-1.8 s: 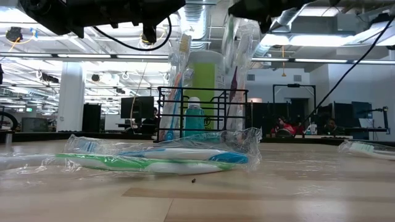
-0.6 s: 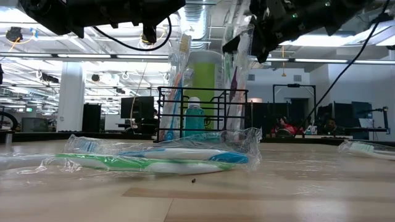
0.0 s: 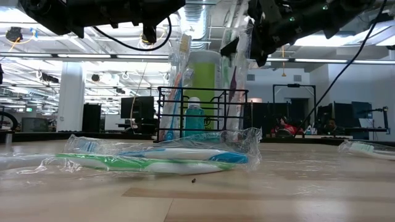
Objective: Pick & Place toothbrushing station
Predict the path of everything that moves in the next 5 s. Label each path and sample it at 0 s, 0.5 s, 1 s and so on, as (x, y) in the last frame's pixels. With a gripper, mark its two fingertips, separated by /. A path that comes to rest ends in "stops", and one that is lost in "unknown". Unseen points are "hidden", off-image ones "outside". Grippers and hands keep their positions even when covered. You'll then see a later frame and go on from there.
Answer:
wrapped pale green toothbrush: (228, 68) (228, 69) (228, 76) (228, 83) (227, 90) stops
robot's right gripper: (223, 56)/(223, 56) (223, 54)/(224, 56) (222, 48)/(222, 52) (226, 33)/(226, 38) (225, 40)/(225, 42) (227, 37)/(227, 38) (230, 31)/(229, 36) (259, 33)/(257, 39) (318, 70)/(318, 76) (358, 106)/(360, 110) (379, 132)/(384, 132)

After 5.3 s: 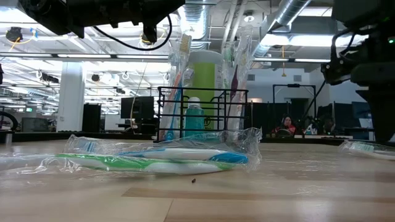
wrapped white and green toothbrush: (384, 154) (385, 154) (385, 153) (369, 125) (310, 63) (256, 27) (222, 17) (205, 10) (194, 6) stops
robot's right gripper: (381, 142)/(384, 140) (381, 155)/(383, 152) (380, 158)/(380, 157) (359, 134)/(359, 134) (285, 51)/(285, 51) outside outside outside outside outside outside

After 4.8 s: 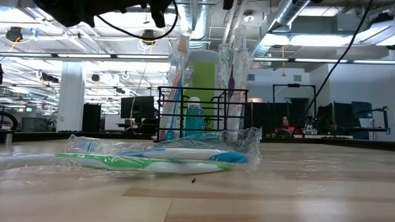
wrapped white and green toothbrush: (194, 6) (194, 6) (194, 6) (194, 6) (184, 5) (174, 4) (164, 10) (165, 25) (170, 41) (170, 52) (167, 51)
robot's left gripper: outside outside outside outside outside outside outside (173, 13)/(173, 11) (180, 27)/(180, 25) (180, 31)/(180, 30) (173, 34)/(173, 32)

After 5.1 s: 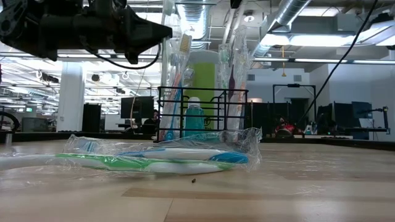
wrapped white and green toothbrush: (166, 51) (171, 59) (171, 72) (171, 72) (172, 69) (173, 70) (172, 74) (171, 78) (170, 81) (170, 81) (170, 85)
robot's left gripper: (173, 34)/(173, 33) (176, 43)/(176, 42) (178, 56)/(178, 55) (177, 54)/(177, 51) (175, 38)/(175, 33) (180, 37)/(181, 33) (185, 37)/(185, 36) (183, 40)/(183, 39) (179, 45)/(179, 45) (179, 40)/(179, 39) (180, 55)/(181, 54)

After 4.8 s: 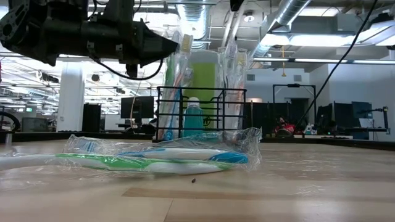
robot's left gripper: (180, 51)/(180, 50) (180, 58)/(181, 57) (180, 60)/(181, 58) (179, 58)/(180, 54) (171, 52)/(172, 49) (167, 60)/(168, 55) (165, 67)/(166, 62) (139, 53)/(135, 44) (104, 92)/(93, 81) (90, 116)/(78, 106) (88, 123)/(72, 110)

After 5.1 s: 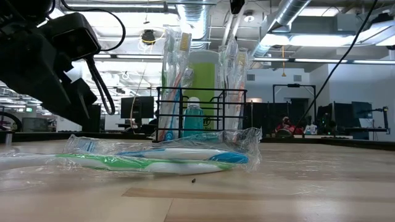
wrapped blue and white toothbrush: (163, 152) (163, 152) (163, 152) (157, 140) (148, 119) (148, 90) (181, 31) (209, 12) (220, 7) stops
robot's left gripper: (88, 123)/(71, 110) (84, 138)/(67, 128) (86, 149)/(71, 140) (75, 153)/(72, 151) (82, 108)/(82, 108) (92, 27)/(92, 27) outside outside outside outside outside

